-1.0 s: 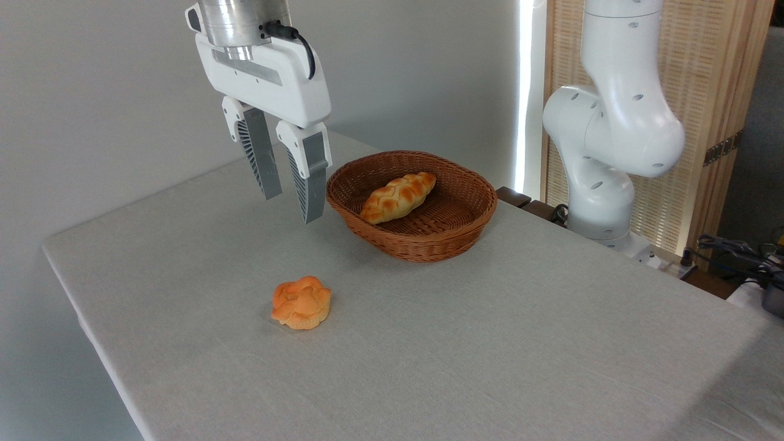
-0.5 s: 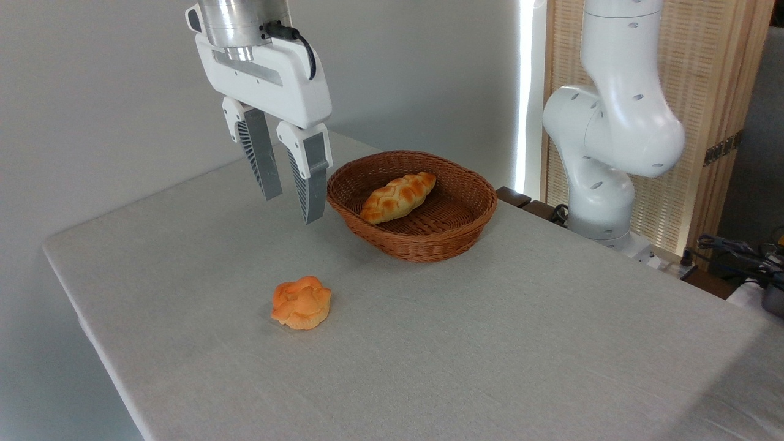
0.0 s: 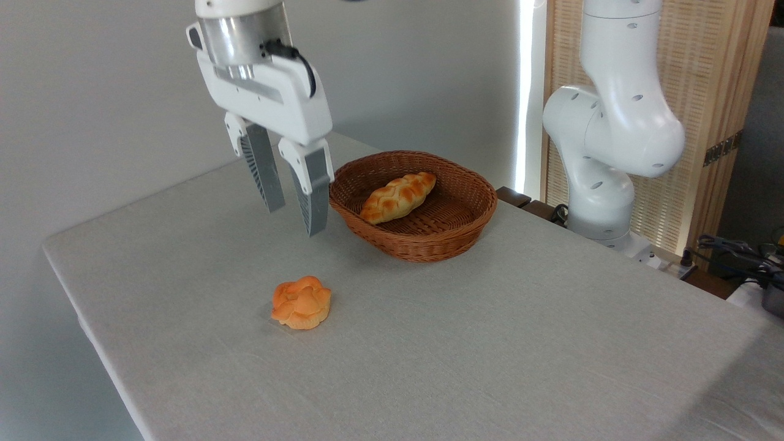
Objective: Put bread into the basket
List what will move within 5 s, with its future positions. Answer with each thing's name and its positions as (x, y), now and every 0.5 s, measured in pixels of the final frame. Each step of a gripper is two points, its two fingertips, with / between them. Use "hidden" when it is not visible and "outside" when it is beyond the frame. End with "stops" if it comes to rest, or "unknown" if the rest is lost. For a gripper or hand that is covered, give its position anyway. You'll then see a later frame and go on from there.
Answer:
round orange bread roll: (301, 303) (301, 303) (301, 303) (300, 302) (296, 301) (296, 301) (295, 300) (325, 251) (380, 191) (418, 196) (425, 212)
robot gripper with grey fingers: (277, 209)/(316, 233) (283, 255)/(320, 281) (282, 263)/(318, 291) (282, 277)/(317, 303) (282, 287)/(312, 309) (282, 287)/(312, 309) (290, 290)/(304, 299) (320, 243)/(331, 250) (375, 185)/(386, 191) (414, 190)/(422, 198) (423, 199)/(432, 209)

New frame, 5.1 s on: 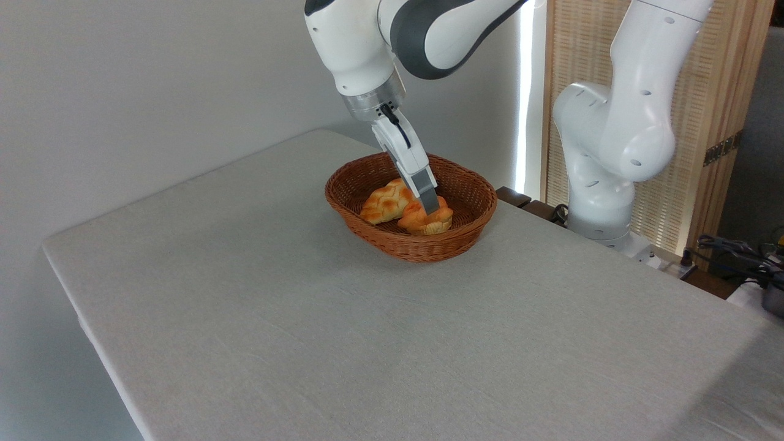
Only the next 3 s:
robot gripper with grey fingers: (424, 201)/(432, 212) (388, 172)/(408, 198) (315, 178)/(342, 208) (283, 180)/(315, 212) (280, 181)/(313, 211) (277, 185)/(311, 214) (274, 190)/(310, 218)

